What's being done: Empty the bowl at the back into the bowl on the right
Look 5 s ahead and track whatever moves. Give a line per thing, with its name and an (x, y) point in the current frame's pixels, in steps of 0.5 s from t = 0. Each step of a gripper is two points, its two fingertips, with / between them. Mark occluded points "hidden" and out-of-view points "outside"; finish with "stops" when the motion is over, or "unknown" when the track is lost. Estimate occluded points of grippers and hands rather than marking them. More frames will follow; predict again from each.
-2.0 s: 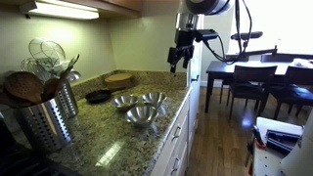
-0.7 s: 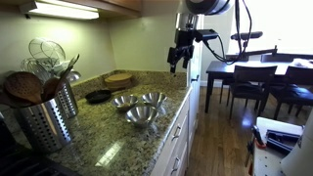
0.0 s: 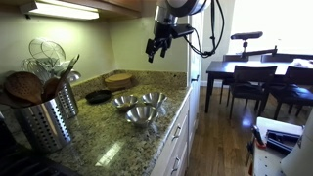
gripper: (161, 56)/(150, 61) (160, 57)/(149, 62) (159, 57)/(147, 61) (151, 59)/(139, 63) (143, 64)/(131, 67) (137, 69)/(127, 75) (138, 71)/(130, 77) (138, 78)/(130, 83) (138, 82)/(130, 86) (136, 85)/(128, 89) (135, 89)/(127, 93)

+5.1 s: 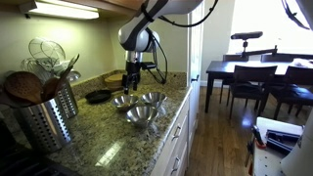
small steel bowl: (125, 103) (125, 103) (125, 103) (125, 103) (125, 103) (126, 103) (124, 102) (126, 99) (127, 95) (130, 89) (138, 83)
gripper: (135, 90)/(127, 94) (135, 93)/(127, 97) (136, 95)/(128, 99) (136, 95)/(128, 99) (136, 97)/(128, 101) (134, 99)/(130, 101) (131, 99)/(130, 99) (131, 97)/(131, 97) (134, 91)/(133, 91) (137, 85)/(136, 85) (145, 78)/(144, 78)

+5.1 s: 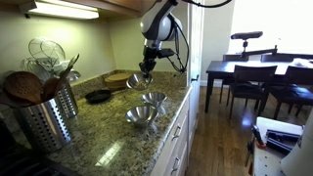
small steel bowl: (139, 82) (149, 80) (153, 79) (155, 79) (157, 79) (158, 80) (159, 81) (159, 82) (159, 81) (158, 80) (157, 78)
gripper: (146, 77)/(145, 77) (156, 74)/(155, 74) (156, 73)/(156, 74) (158, 73)/(158, 73) (162, 72)/(162, 72) (162, 72)/(162, 73) (162, 72)/(161, 73) (162, 72)/(162, 73) (162, 71)/(161, 72) (160, 69)/(159, 71) (157, 68)/(157, 69)

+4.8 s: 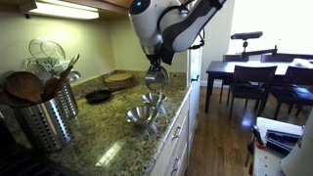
small steel bowl: (157, 79) (156, 77) (156, 78) (155, 78) (155, 78) (155, 77) (155, 76) (154, 76) (152, 75) (152, 75) (156, 77)
gripper: (158, 68)/(158, 69) (157, 67)/(157, 68) (157, 67)/(157, 68) (155, 66)/(155, 68) (155, 66)/(155, 68) (155, 65)/(155, 66) (154, 64)/(154, 65) (152, 63)/(152, 65) (149, 63)/(149, 64) (149, 62)/(149, 63) (155, 65)/(155, 66)

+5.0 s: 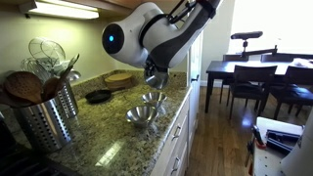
small steel bowl: (156, 77) (157, 79) (148, 80) (137, 80) (128, 81) (121, 85) (119, 90) (119, 95) (119, 98) (120, 99) (122, 101)
gripper: (155, 65)/(155, 66) (160, 67)/(159, 68) (154, 70)/(153, 71) (145, 72)/(144, 73) (137, 74)/(136, 75) (131, 80)/(130, 81) (130, 85)/(128, 85) (130, 90)/(129, 90) (130, 92)/(128, 93) (130, 92)/(129, 93) (132, 94)/(131, 95)

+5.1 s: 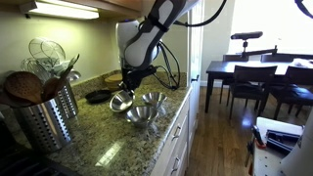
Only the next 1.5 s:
gripper: (132, 94)/(131, 95) (133, 92)/(129, 94) (136, 89)/(126, 94) (137, 84)/(125, 91)

